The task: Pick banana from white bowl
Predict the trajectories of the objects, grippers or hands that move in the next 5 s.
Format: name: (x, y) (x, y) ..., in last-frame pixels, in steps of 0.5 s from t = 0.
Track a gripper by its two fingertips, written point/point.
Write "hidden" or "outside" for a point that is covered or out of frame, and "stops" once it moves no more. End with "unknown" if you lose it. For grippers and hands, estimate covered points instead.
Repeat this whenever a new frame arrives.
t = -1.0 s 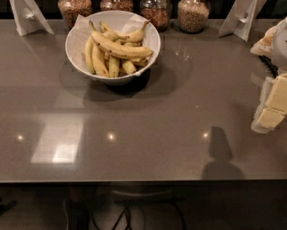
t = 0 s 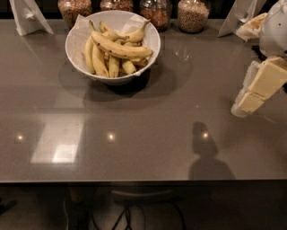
robot gripper: (237, 113)/(236, 33) (222, 106)/(224, 27) (207, 99)/(212, 21) (193, 94)/(199, 19) (179, 94)/(186, 25) (165, 90)/(174, 27) (150, 84)/(159, 26) (135, 76)/(144, 25) (120, 65)/(130, 26) (117, 63)/(127, 29) (118, 64)/(127, 35)

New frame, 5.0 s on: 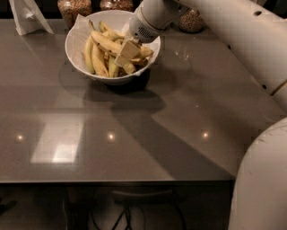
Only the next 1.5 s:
robot gripper: (118, 64)/(127, 35) (121, 62)/(128, 41) (121, 61)/(127, 46) (119, 58)/(126, 43)

